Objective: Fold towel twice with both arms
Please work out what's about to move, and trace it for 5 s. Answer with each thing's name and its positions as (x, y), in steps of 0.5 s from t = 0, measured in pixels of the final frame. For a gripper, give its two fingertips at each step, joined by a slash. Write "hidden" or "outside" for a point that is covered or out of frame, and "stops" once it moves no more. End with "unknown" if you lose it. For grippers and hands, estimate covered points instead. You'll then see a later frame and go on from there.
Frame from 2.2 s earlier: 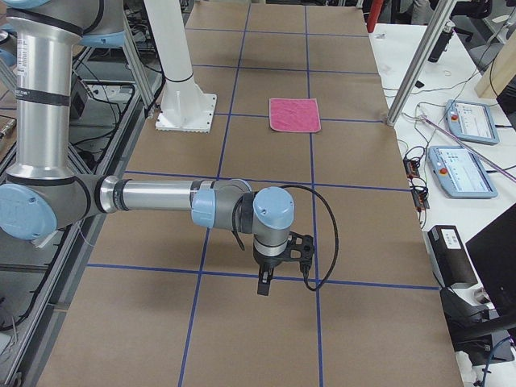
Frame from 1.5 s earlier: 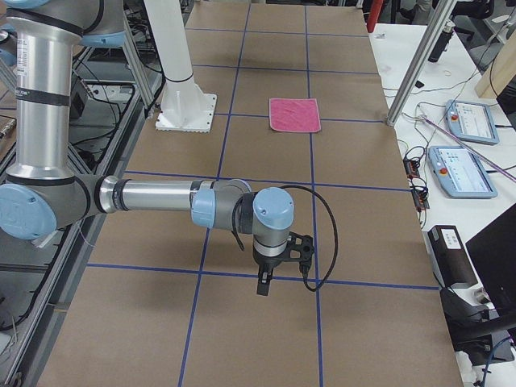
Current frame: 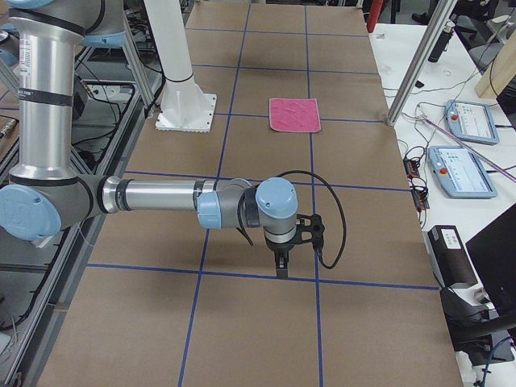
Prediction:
robot's left gripper: outside outside/(296, 4) (300, 19)/(298, 23) (300, 34)/(300, 38) (295, 52)/(298, 57) (288, 65)/(292, 70) (286, 67)/(290, 72) (286, 67)/(289, 73) (286, 68)/(289, 73) (286, 67)/(289, 73) (282, 71)/(286, 76)
robot's right gripper: (283, 239)/(285, 268) (290, 209)/(290, 235) (294, 168)/(290, 191) (293, 139)/(287, 159) (284, 126)/(274, 142) (278, 114)/(267, 128) (279, 118)/(270, 126) (277, 123)/(269, 130) (275, 125)/(269, 129) (272, 127)/(272, 127) (276, 123)/(276, 123)

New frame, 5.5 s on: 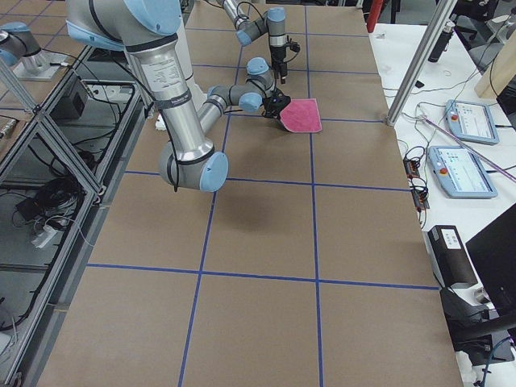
robot's left gripper: (277, 78)/(283, 83) (276, 81)/(285, 84) (276, 86)/(287, 89) (274, 93)/(286, 95) (272, 96)/(285, 96) (270, 98)/(283, 98) (267, 101)/(280, 101) (267, 104)/(281, 103) (267, 105)/(281, 104) stops
robot's right gripper: (279, 119)/(279, 119) (281, 117)/(281, 117) (283, 117)/(283, 117) (285, 117)/(284, 117) (287, 116)/(287, 116) (288, 114)/(288, 114) (291, 113)/(291, 113) stops

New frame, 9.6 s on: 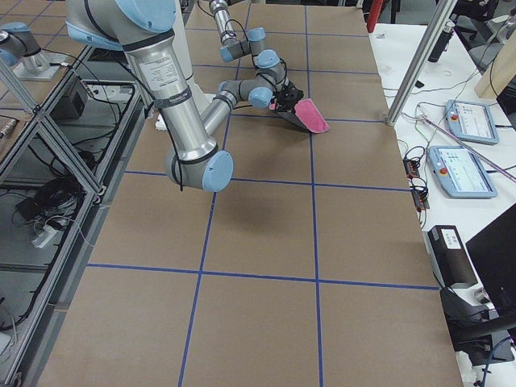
pink and grey towel: (302, 114) (302, 114) (301, 114) (297, 114) (293, 114) (289, 114) (290, 115) (292, 116) (294, 117) stops
robot's left gripper: (269, 104)/(273, 103) (270, 103)/(272, 102) (268, 101)/(269, 101) (269, 100)/(269, 100) (270, 97)/(270, 97) (273, 94)/(273, 94) (275, 92)/(275, 92) (281, 89)/(281, 89) (286, 87)/(286, 87) (290, 86)/(291, 86) (294, 88)/(294, 88)
robot's right gripper: (294, 112)/(294, 112) (294, 112)/(294, 112) (294, 113)/(294, 113) (292, 115)/(292, 115) (279, 115)/(279, 115) (268, 112)/(267, 112) (267, 114)/(267, 114) (273, 115)/(273, 115) (278, 114)/(278, 114) (283, 115)/(283, 115) (288, 116)/(288, 116)

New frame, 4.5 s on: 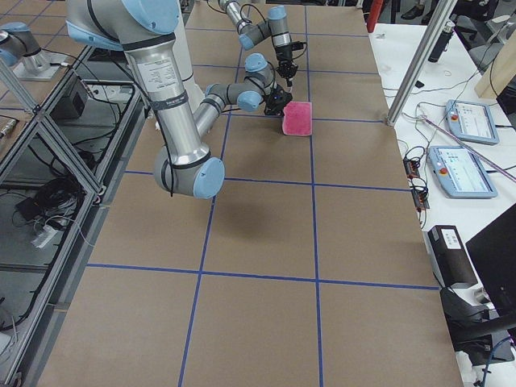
robot's left gripper: (291, 86)/(291, 86) (294, 88)/(294, 88) (296, 89)/(296, 89) (297, 92)/(298, 92) (299, 92)/(299, 92) (301, 91)/(301, 91) (304, 92)/(304, 92) (307, 93)/(307, 93) (308, 94)/(308, 94) (308, 94)/(308, 94) (308, 92)/(319, 92)
robot's right gripper: (283, 115)/(283, 115) (289, 116)/(289, 116) (292, 120)/(292, 120) (292, 122)/(292, 122) (294, 122)/(294, 122) (299, 123)/(298, 123) (300, 123)/(300, 123) (302, 124)/(302, 124) (303, 124)/(303, 125) (304, 125)/(304, 125) (313, 124)/(306, 130)

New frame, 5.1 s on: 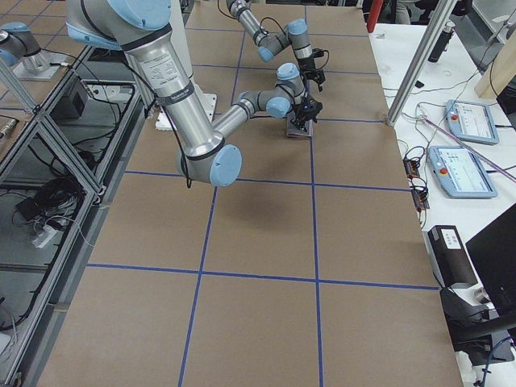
robot's left gripper: (308, 92)/(320, 91) (303, 91)/(317, 91) (295, 89)/(306, 90) (288, 93)/(298, 95) (286, 97)/(295, 99) (289, 100)/(292, 101) (289, 101)/(292, 102) (289, 101)/(292, 102) (290, 101)/(292, 101) (292, 100)/(292, 100) (289, 91)/(289, 91)
robot's right gripper: (314, 124)/(306, 130) (318, 119)/(306, 133) (319, 132)/(310, 147) (322, 152)/(318, 169) (326, 166)/(326, 184) stops

